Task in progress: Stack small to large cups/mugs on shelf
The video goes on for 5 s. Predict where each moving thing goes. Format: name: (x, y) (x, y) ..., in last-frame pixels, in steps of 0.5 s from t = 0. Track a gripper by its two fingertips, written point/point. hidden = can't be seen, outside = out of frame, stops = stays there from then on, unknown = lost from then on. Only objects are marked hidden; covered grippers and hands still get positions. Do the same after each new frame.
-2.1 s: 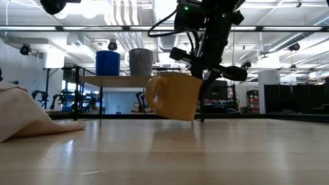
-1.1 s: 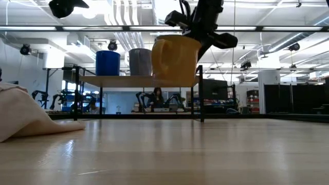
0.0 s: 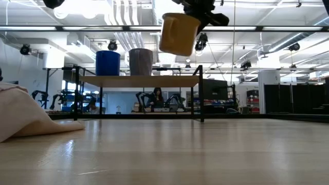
yellow mug: (179, 34) (177, 45) (176, 53) (177, 58) (176, 62) (174, 62) (172, 63) stops
robot's left gripper: outside outside outside outside (90, 2)/outside (90, 2)/outside (90, 3)/outside outside outside outside outside
robot's right gripper: (189, 40)/(190, 40) (187, 42)/(187, 42) (183, 55)/(183, 56) (182, 60)/(182, 60) (181, 65)/(182, 65) (178, 64)/(180, 65) (178, 60)/(181, 61) outside/(168, 0) outside outside outside

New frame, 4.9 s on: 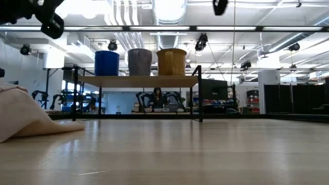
robot's left gripper: outside (69, 19)/(60, 6) (76, 33)/(71, 21) (82, 40)/(76, 29) (83, 51)/(79, 40) (84, 56)/(80, 46) stops
robot's right gripper: outside (217, 4)/(215, 10) (236, 16)/(234, 21) (240, 30)/(238, 35) (250, 20)/(246, 25) (248, 42)/(245, 46) (249, 55)/(247, 58) stops

